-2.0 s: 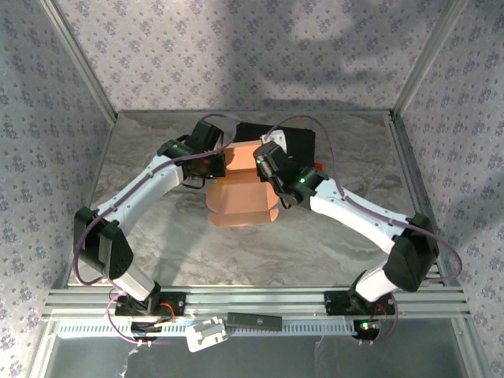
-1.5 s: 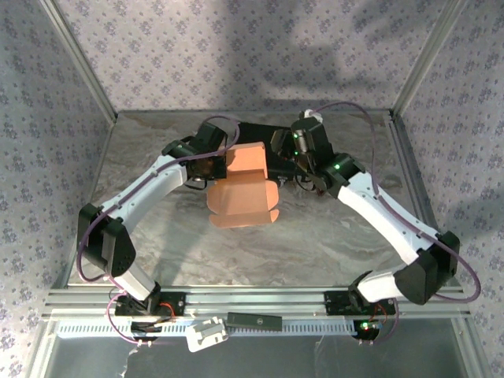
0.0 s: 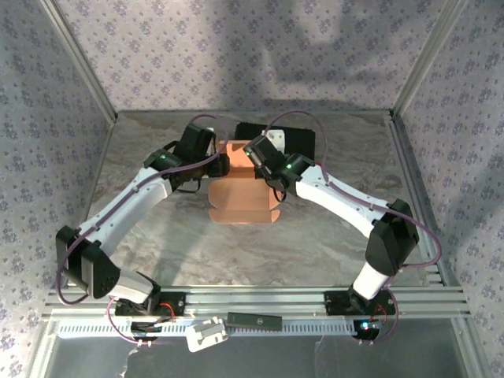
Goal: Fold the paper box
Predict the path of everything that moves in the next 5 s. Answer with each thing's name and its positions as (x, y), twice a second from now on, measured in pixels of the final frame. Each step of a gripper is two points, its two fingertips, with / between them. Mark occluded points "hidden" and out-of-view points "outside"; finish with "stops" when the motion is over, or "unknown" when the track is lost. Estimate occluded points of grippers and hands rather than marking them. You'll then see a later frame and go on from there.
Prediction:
orange paper box: (243, 184) (241, 184) (240, 186) (240, 186) (240, 187) (242, 187) (251, 188) (250, 192) (248, 196) (247, 207) (248, 208)
robot's left gripper: (207, 165)/(224, 164) (211, 159)/(220, 159) (217, 161)/(222, 161) (216, 167)/(221, 167) (218, 165)/(219, 166) (199, 162)/(217, 159) (212, 194)/(228, 190) (224, 199)/(230, 197) (227, 192)/(227, 192) (235, 179)/(235, 179) (240, 182)/(240, 182)
robot's right gripper: (270, 161)/(271, 161) (269, 164)/(270, 164) (269, 168)/(270, 168) (269, 169)/(270, 169) (268, 171)/(268, 171) (273, 185)/(273, 185) (276, 203)/(276, 204) (274, 204)/(274, 205) (270, 198)/(279, 215) (294, 173)/(310, 187) (289, 184)/(311, 191)

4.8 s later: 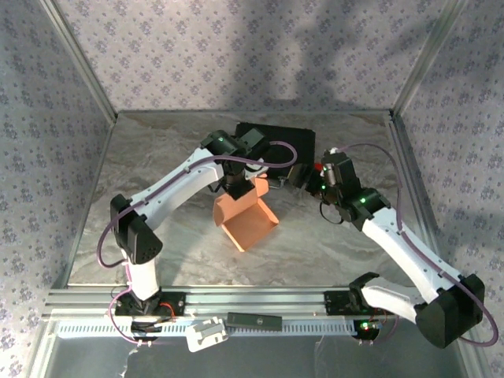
orange paper box: (247, 213) (249, 202) (250, 193) (250, 193) (250, 193) (246, 192) (242, 187) (238, 188) (238, 190) (238, 196) (238, 203)
robot's left gripper: (234, 188)/(234, 189) (242, 171)/(246, 181) (201, 166)/(222, 177) (206, 186)/(221, 188) (217, 188)/(225, 189) (220, 185)/(220, 185) (218, 176)/(218, 176) (217, 176)/(217, 176) (216, 183)/(216, 183) (216, 192)/(216, 192) (217, 198)/(217, 198)
robot's right gripper: (294, 174)/(314, 183) (286, 188)/(307, 193) (275, 177)/(296, 176) (269, 175)/(286, 171) (270, 176)/(279, 174) (266, 180)/(270, 178) (263, 177)/(263, 177) (261, 178)/(261, 178) (259, 179)/(259, 179) (258, 185)/(258, 185) (258, 189)/(258, 189)

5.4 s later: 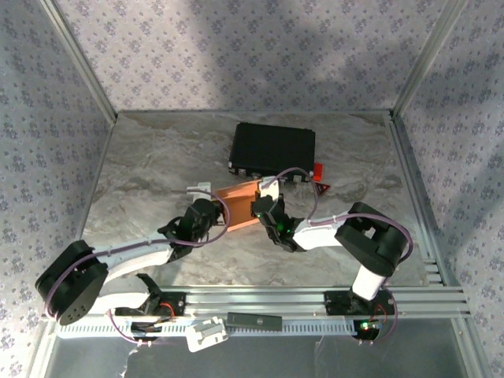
orange paper box: (240, 206) (243, 209) (244, 212) (246, 213) (248, 211) (249, 210) (248, 212) (247, 215) (244, 217) (245, 212) (246, 209)
robot's left gripper: (220, 201)/(220, 201) (220, 203)/(220, 203) (222, 204)/(222, 204) (222, 204)/(222, 204) (223, 205)/(223, 205) (223, 205)/(223, 205) (224, 205)/(224, 205) (225, 206)/(225, 206) (222, 214)/(227, 213) (213, 224)/(232, 220) (204, 210)/(227, 201)
robot's right gripper: (260, 191)/(260, 190) (260, 196)/(263, 196) (256, 200)/(268, 198) (259, 201)/(271, 199) (294, 166)/(309, 175) (261, 183)/(276, 194) (259, 191)/(270, 201) (261, 196)/(268, 204) (260, 204)/(268, 209) (262, 207)/(270, 211) (263, 209)/(271, 213)

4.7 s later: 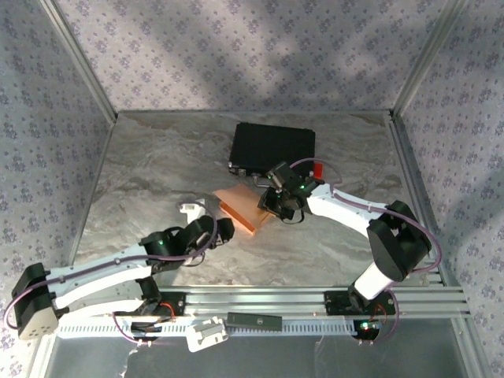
orange paper box: (246, 209) (247, 209) (244, 213) (246, 214) (248, 213) (248, 213) (248, 211) (250, 207) (253, 202) (257, 202) (257, 208)
robot's left gripper: (209, 228)/(229, 223) (204, 198)/(224, 191) (215, 208)/(228, 206) (219, 217)/(233, 215) (217, 200)/(224, 198) (223, 206)/(229, 205) (223, 206)/(226, 205) (223, 205)/(225, 204) (220, 199)/(239, 206) (243, 207)/(252, 230) (250, 204)/(254, 216)
robot's right gripper: (262, 207)/(270, 211) (263, 210)/(271, 213) (265, 211)/(273, 215) (262, 203)/(271, 205) (273, 206)/(286, 210) (269, 208)/(281, 215) (264, 210)/(276, 218) (257, 208)/(265, 215) (259, 202)/(263, 209) (268, 202)/(273, 210) (270, 204)/(275, 214)

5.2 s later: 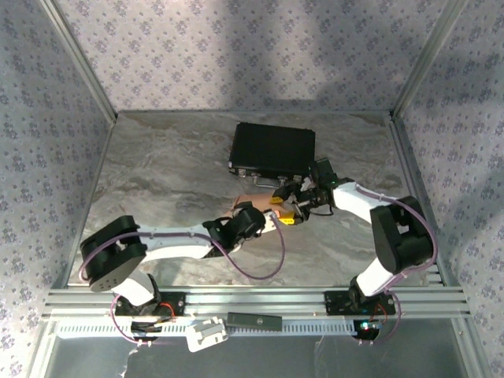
orange paper box: (255, 211) (250, 217) (246, 223) (245, 225) (245, 225) (244, 226) (243, 226) (242, 226) (242, 226) (240, 227) (238, 228)
robot's left gripper: (251, 206)/(254, 218) (252, 214)/(255, 226) (238, 223)/(241, 236) (236, 219)/(241, 234) (234, 222)/(239, 237) (235, 221)/(241, 235) (236, 222)/(243, 236) (236, 222)/(242, 235) (236, 221)/(242, 234) (235, 221)/(241, 233) (234, 219)/(240, 229)
robot's right gripper: (271, 202)/(279, 217) (290, 184)/(302, 196) (284, 211)/(297, 214) (272, 218)/(286, 217) (268, 218)/(282, 217) (268, 210)/(281, 209) (274, 207)/(283, 202) (265, 211)/(272, 204) (264, 211)/(267, 207) (262, 208)/(262, 208) (260, 208)/(261, 208)

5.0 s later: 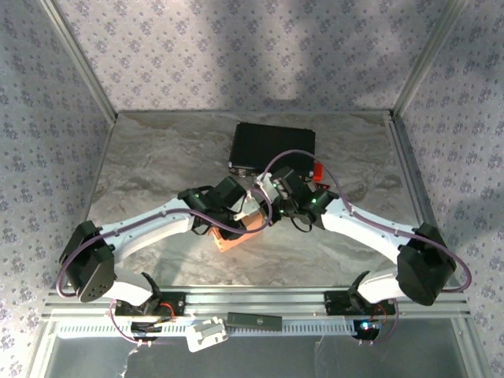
robot's left gripper: (234, 219)/(240, 229) (233, 219)/(241, 229) (226, 208)/(238, 219) (197, 226)/(206, 228) (202, 231)/(210, 233) (208, 228)/(213, 229) (212, 226)/(212, 226) (214, 223)/(214, 223) (213, 221)/(214, 221) (211, 226)/(211, 226) (211, 226)/(211, 226)

